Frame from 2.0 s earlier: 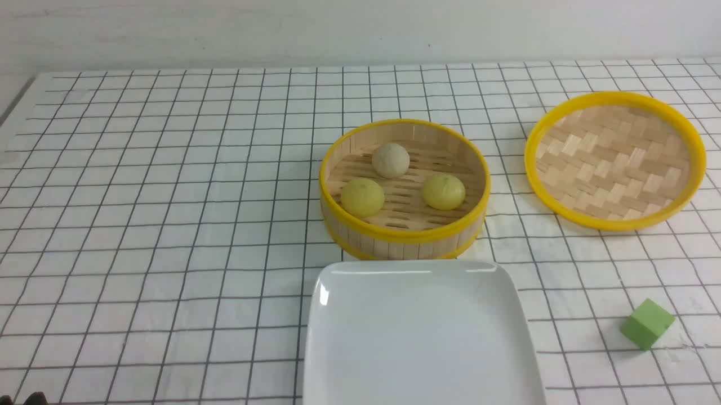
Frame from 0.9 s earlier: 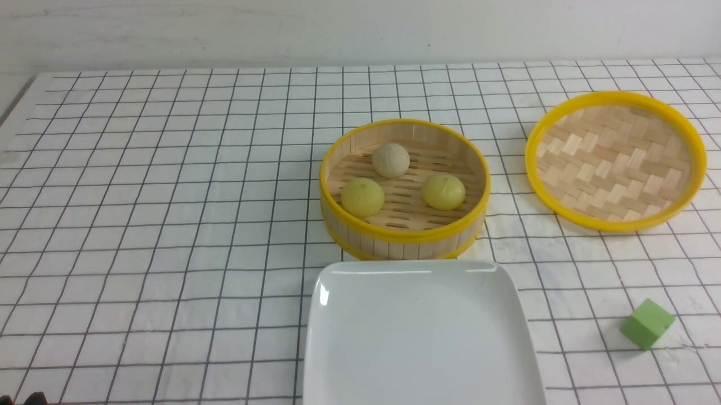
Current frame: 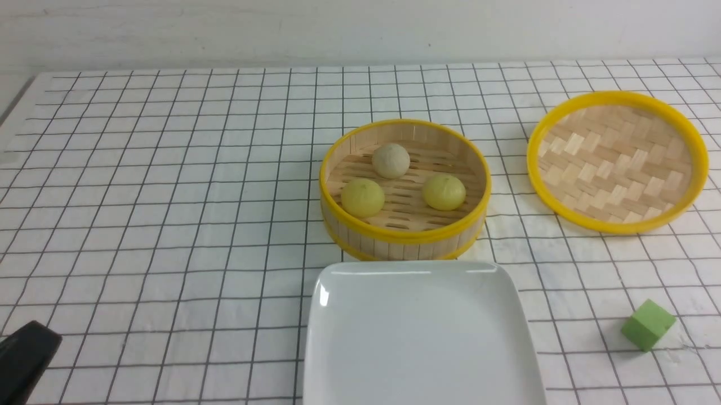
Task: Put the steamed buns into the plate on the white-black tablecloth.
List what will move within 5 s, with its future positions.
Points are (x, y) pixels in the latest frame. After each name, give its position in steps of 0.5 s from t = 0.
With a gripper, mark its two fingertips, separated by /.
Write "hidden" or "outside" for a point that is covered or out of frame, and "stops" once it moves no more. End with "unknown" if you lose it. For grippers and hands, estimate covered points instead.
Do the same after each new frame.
yellow steamed bun: (444, 191) (444, 191) (444, 191) (443, 195) (478, 206) (479, 319) (478, 346) stops
yellow steamed bun: (362, 197) (362, 197) (362, 197) (362, 197) (362, 197) (362, 197) (362, 197) (362, 197) (361, 194) (349, 204) (325, 301)
yellow-rimmed bamboo steamer lid: (617, 162) (621, 162) (625, 162) (627, 162) (626, 160) (626, 153) stops
robot's left gripper: (41, 348)/(48, 338) outside outside outside outside outside (152, 343)/(159, 340) (312, 210)/(329, 207) (348, 182)/(380, 181) (354, 132)/(355, 132) (341, 302)/(346, 303)
robot's right gripper: outside (653, 376)/(656, 376) (447, 209)/(464, 206) (443, 191)/(462, 185) (483, 170)/(486, 169) (465, 333)/(484, 327) (623, 276)/(624, 276) outside (716, 382)/(718, 381) stops

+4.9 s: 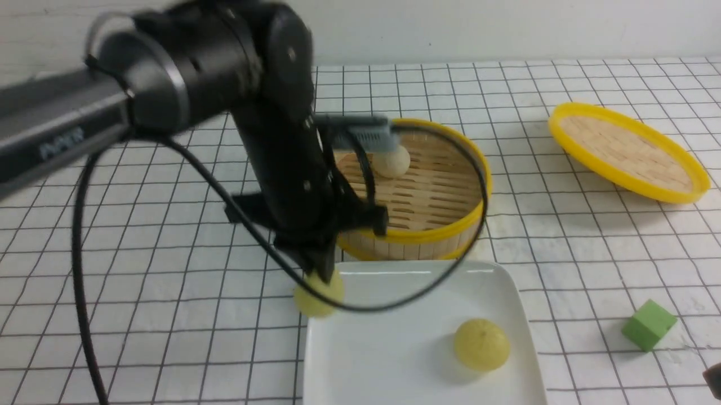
yellow steamed bun: (319, 292) (350, 335) (350, 335) (350, 335) (350, 335) (350, 335) hidden (350, 335) stops
white steamed bun: (390, 160) (390, 160) (390, 160) (381, 203) (367, 275) (358, 318) hidden (373, 399) stops
robot's left gripper: (321, 267)/(324, 268) (347, 291)/(390, 297) (379, 158)/(415, 159) (381, 175)/(392, 176) (386, 44)/(389, 44) outside outside (373, 369)/(420, 389) (389, 369)/(391, 370) (389, 358)/(389, 358) (386, 317)/(386, 317)
robot's right gripper: (714, 383)/(718, 381) (715, 383)/(720, 380) (712, 380)/(719, 376) (708, 373)/(716, 368) (707, 373)/(716, 368) (706, 374)/(716, 368) outside outside outside outside outside

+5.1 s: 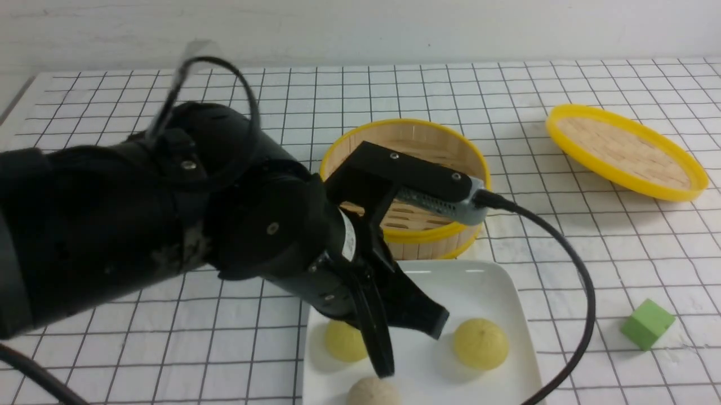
robot's left gripper: (384, 305)/(385, 306) (413, 271)/(414, 272) (404, 229)/(406, 230) (253, 291)/(255, 292) (282, 342)/(285, 344) (253, 326)/(258, 328) (59, 377)/(65, 377) outside outside outside outside

